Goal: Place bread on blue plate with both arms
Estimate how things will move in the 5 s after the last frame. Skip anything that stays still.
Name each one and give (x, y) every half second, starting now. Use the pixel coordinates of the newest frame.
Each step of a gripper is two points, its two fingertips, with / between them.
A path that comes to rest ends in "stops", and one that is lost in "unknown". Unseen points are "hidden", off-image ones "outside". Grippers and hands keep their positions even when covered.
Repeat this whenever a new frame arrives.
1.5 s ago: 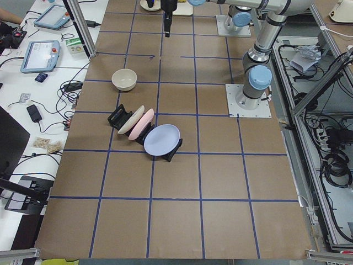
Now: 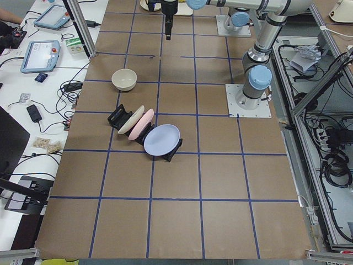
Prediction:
left gripper: (168, 40)/(168, 38) (169, 64)/(168, 60) (170, 87)/(168, 83) (176, 119)/(177, 114) (177, 134)/(180, 130) (177, 148)/(181, 143) (177, 151)/(181, 147) stops

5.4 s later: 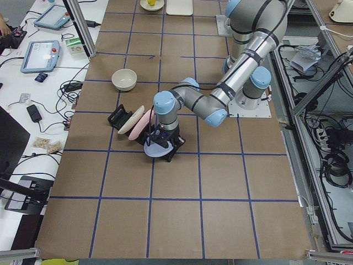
blue plate: (160, 144) (167, 122) (173, 102) (171, 85) (169, 69) (167, 52) stops
yellow ridged bread: hidden hidden (163, 0) (162, 1) (162, 1) (161, 2) (161, 4) hidden hidden (166, 47) (167, 50)
left gripper: (176, 147)/(178, 145) (182, 126)/(184, 124) (188, 105)/(190, 102) (182, 90)/(184, 88) (176, 75)/(177, 73) (171, 61)/(171, 59) (171, 62)/(171, 60) (161, 63)/(161, 60) (157, 58)/(157, 55) (157, 48)/(157, 45) (158, 43)/(158, 41)
right gripper: outside outside outside outside outside (159, 2)/(159, 0) (159, 4)/(159, 1) (159, 14)/(159, 11) (160, 27)/(160, 24) (161, 42)/(161, 38) (164, 50)/(164, 46)

